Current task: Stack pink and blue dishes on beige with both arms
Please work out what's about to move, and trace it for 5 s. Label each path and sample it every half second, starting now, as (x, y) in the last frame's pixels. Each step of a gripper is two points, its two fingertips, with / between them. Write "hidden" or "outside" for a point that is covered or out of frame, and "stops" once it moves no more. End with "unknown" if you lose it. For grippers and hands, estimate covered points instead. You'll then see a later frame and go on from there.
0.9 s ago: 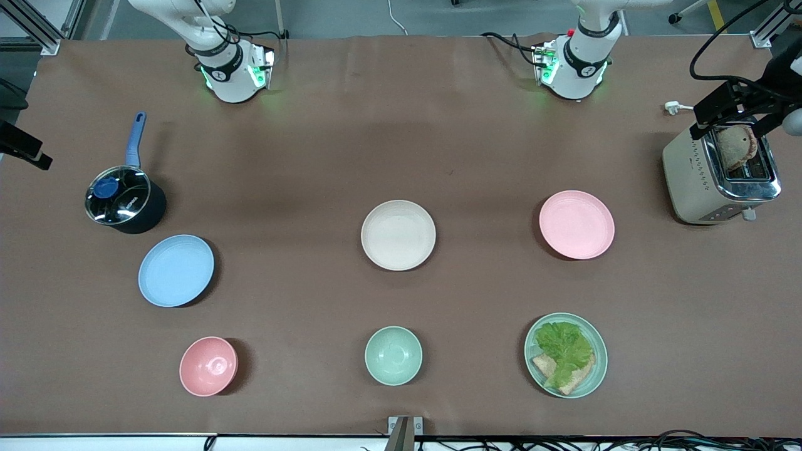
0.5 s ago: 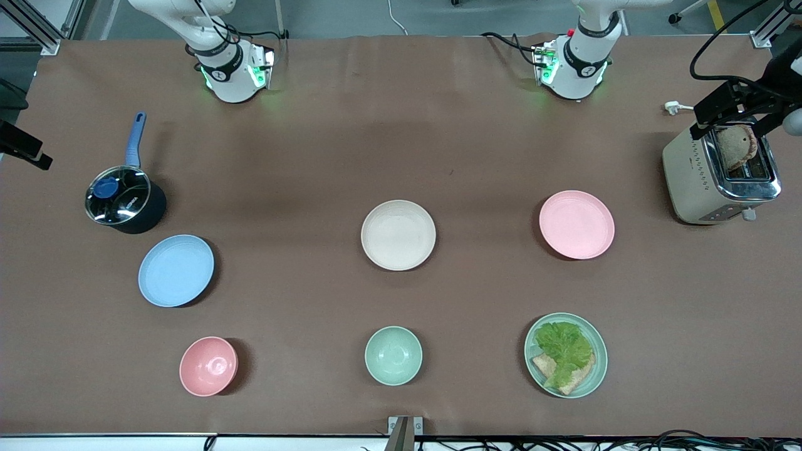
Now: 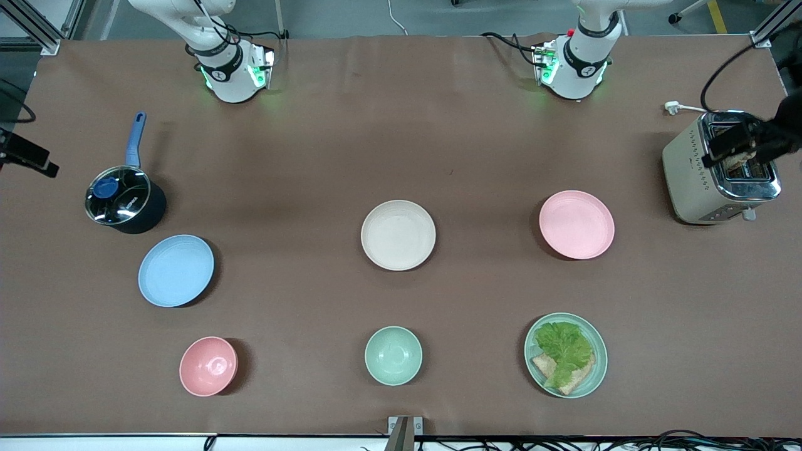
pink plate: (576, 224) (576, 224) (576, 224) (576, 224) (571, 225) (559, 224) (479, 226) (411, 226) (397, 224) (399, 229) (399, 231)
blue plate: (175, 269) (175, 269) (175, 269) (175, 269) (176, 269) (182, 269) (175, 260) (181, 250) (241, 235) (299, 238) (378, 216)
robot's left gripper: (707, 162)/(758, 158) (657, 216)/(694, 214) (620, 229)/(647, 230) (604, 233)/(623, 234) (603, 231)/(605, 231) (593, 231)/(594, 232) (500, 228)/(501, 229) (440, 224)/(442, 224) (428, 223)/(431, 223) (429, 238)/(448, 239) (491, 224)/(526, 228)
robot's right gripper: (3, 167)/(54, 172) (43, 241)/(83, 238) (99, 293)/(130, 283) (124, 283)/(150, 276) (146, 273)/(160, 269) (150, 273)/(152, 272) (136, 266)/(137, 266) (137, 244)/(139, 244) (201, 226)/(202, 226) (263, 228)/(265, 229) (341, 204)/(343, 205)

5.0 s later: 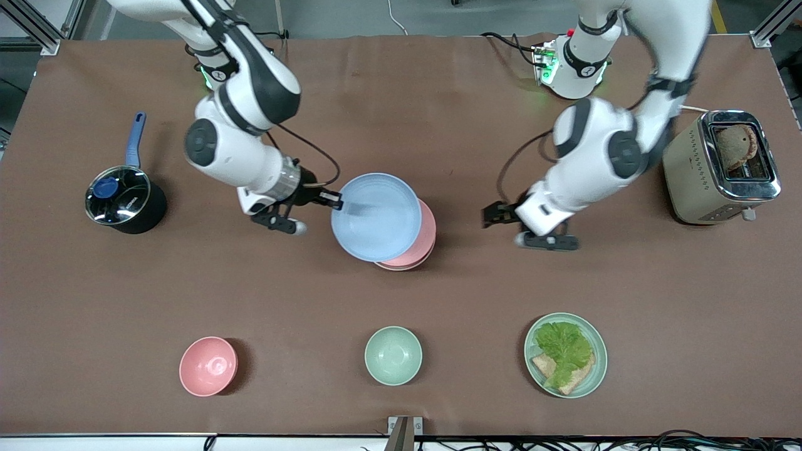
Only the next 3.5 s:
blue plate: (376, 217) (399, 209) (402, 217) (401, 223) stops
robot's left gripper: (484, 225)/(517, 229) (600, 216)/(645, 216) (679, 170)/(735, 168) (702, 142)/(762, 140) (710, 144)/(768, 143) (722, 140)/(780, 138) (708, 139)/(767, 139) (703, 135)/(761, 136)
robot's right gripper: (338, 205)/(339, 206) (365, 200)/(366, 200) (369, 209)/(372, 210) (351, 220)/(369, 225) (253, 219)/(287, 228) (59, 187)/(104, 199) outside/(39, 172) (1, 177)/(53, 185)

